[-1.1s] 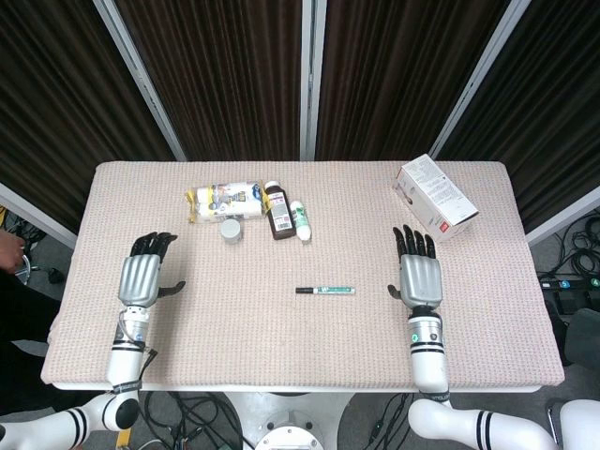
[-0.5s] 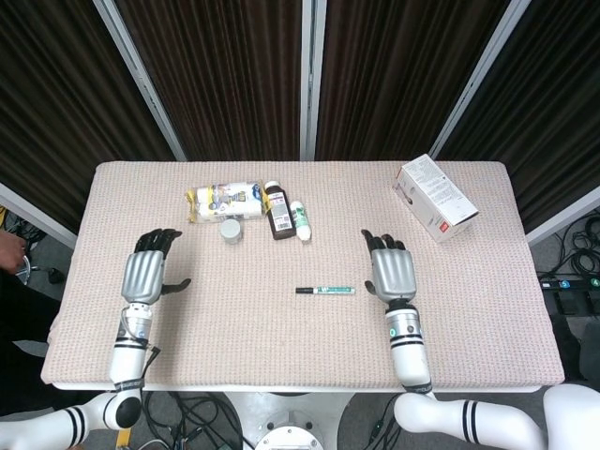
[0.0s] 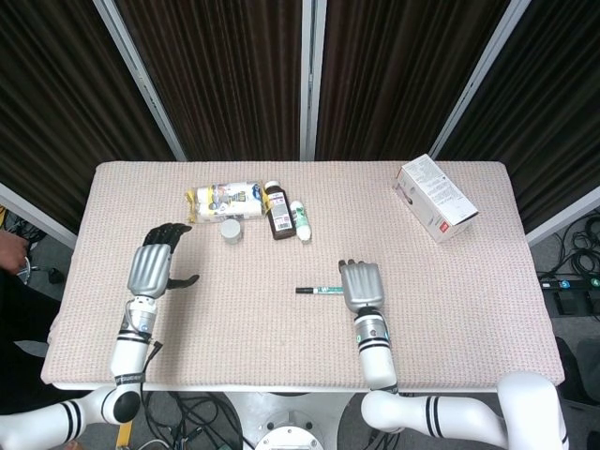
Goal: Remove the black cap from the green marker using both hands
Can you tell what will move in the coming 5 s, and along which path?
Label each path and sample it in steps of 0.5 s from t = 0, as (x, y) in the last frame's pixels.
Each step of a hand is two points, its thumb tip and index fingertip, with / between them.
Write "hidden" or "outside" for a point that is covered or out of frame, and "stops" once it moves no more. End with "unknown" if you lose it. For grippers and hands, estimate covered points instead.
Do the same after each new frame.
green marker: (329, 291) (329, 291) (329, 291) (330, 292) (331, 283) (322, 260) (306, 247) (291, 244) (289, 244) (295, 248) (302, 252)
black marker cap: (305, 291) (305, 291) (305, 291) (305, 294) (305, 286) (296, 262) (280, 249) (265, 247) (262, 247) (269, 250) (276, 254)
left robot hand: (198, 277)/(190, 228) (201, 277)/(194, 229) (199, 278)/(193, 230) (198, 279)/(193, 232) (203, 275)/(196, 229) (214, 268)/(208, 223) (230, 262)/(226, 225) (247, 259)/(244, 232) (257, 259)/(253, 236) (258, 259)/(255, 238) (257, 262)/(253, 241)
right robot hand: (347, 292)/(341, 264) (344, 293)/(339, 269) (343, 294)/(338, 274) (342, 294)/(337, 279) (343, 285)/(340, 272) (336, 263)/(332, 250) (320, 250)/(317, 237) (304, 247)/(301, 235) (302, 247)/(298, 234) (310, 251)/(306, 239) (317, 255)/(314, 243)

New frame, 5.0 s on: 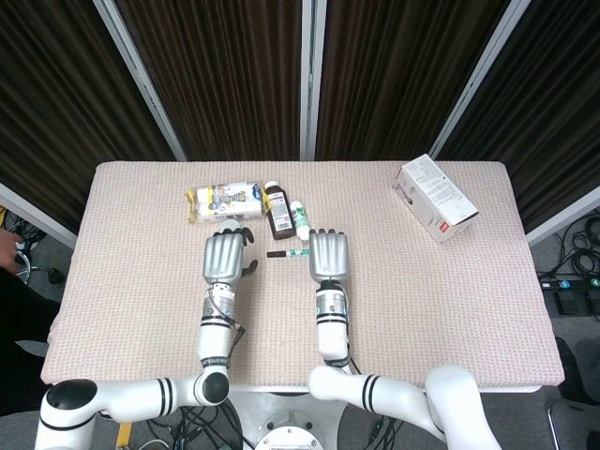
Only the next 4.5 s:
green marker: (303, 252) (298, 254) (296, 256) (295, 256) (297, 255) (309, 260) (331, 279) (336, 296) stops
black marker cap: (277, 254) (271, 256) (269, 257) (269, 258) (268, 257) (258, 261) (235, 276) (228, 281) stops
left robot hand: (256, 262)/(252, 241) (268, 265)/(265, 248) (271, 265)/(268, 249) (272, 263)/(268, 252) (271, 261)/(267, 253) (261, 264)/(257, 257) (239, 280)/(233, 273) (217, 299)/(209, 262) (171, 328)/(160, 285) (154, 358)/(141, 315)
right robot hand: (317, 255)/(314, 243) (313, 257)/(310, 245) (311, 258)/(307, 246) (310, 259)/(306, 247) (312, 258)/(308, 246) (324, 264)/(319, 252) (346, 281)/(341, 271) (366, 308)/(365, 262) (423, 333)/(429, 283) (466, 355)/(480, 304)

